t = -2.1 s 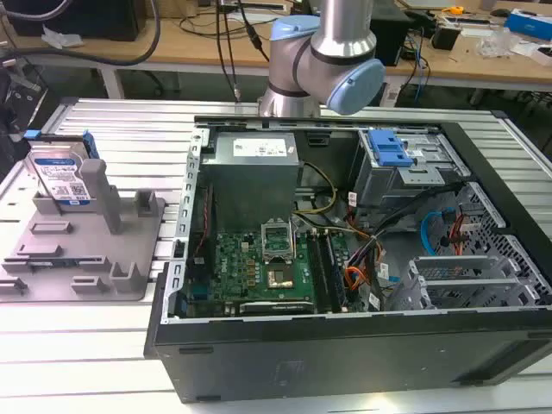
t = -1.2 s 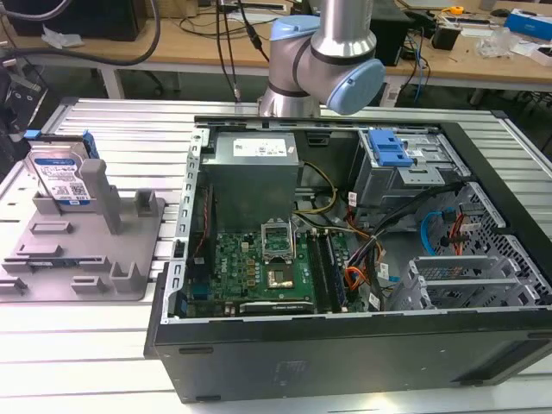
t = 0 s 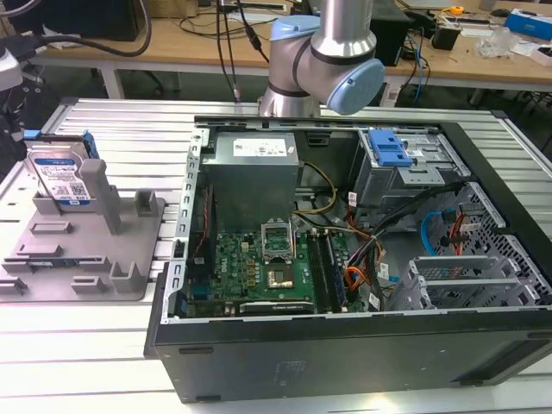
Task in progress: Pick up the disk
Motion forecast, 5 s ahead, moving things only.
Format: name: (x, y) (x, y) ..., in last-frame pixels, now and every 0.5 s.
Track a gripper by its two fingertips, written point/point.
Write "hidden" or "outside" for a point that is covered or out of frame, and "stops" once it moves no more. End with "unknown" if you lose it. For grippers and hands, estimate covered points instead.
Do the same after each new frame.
black two-finger gripper: (20, 160)/(25, 148) (22, 159)/(22, 146) (26, 158)/(20, 144) (30, 156)/(18, 142) (32, 154)/(18, 140) (33, 153)/(18, 137) (34, 151)/(18, 135) (34, 149)/(19, 132) (33, 147)/(21, 130) (32, 145)/(22, 127) (31, 144)/(23, 125)

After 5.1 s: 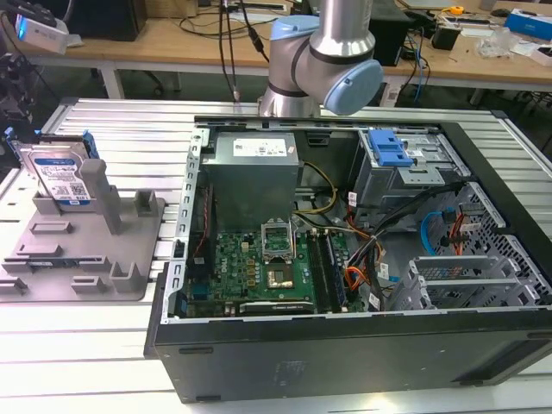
black two-finger gripper: (31, 143)/(23, 124) (24, 142)/(30, 117) (18, 138)/(33, 112) (11, 131)/(29, 106) (7, 129)/(27, 106) (5, 129)/(25, 107) (9, 132)/(26, 108) (14, 138)/(29, 112) (19, 144)/(31, 117) (21, 148)/(33, 122) (22, 150)/(34, 124)

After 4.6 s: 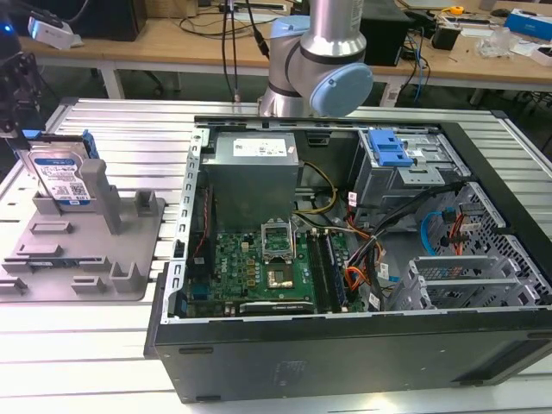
black two-finger gripper: (22, 148)/(34, 122) (23, 150)/(35, 125) (24, 152)/(36, 127) (25, 153)/(37, 129) (25, 155)/(38, 131) (26, 157)/(39, 134) (28, 159)/(39, 137) (30, 160)/(39, 140) (31, 161)/(39, 143) (33, 162)/(38, 147) (34, 162)/(38, 148)

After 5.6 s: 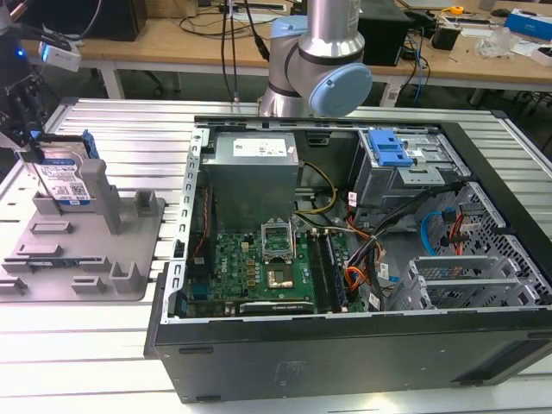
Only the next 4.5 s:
hard disk in blue caddy: (60, 173) (59, 168) (54, 156) (47, 140) (39, 121) (32, 104) (27, 91) (22, 78) (16, 64) (12, 53)
black two-finger gripper: (34, 162)/(38, 149) (31, 157)/(35, 144) (24, 142)/(27, 130) (13, 122)/(17, 110) (5, 101)/(6, 89) (0, 88)/(0, 77) outside outside outside outside

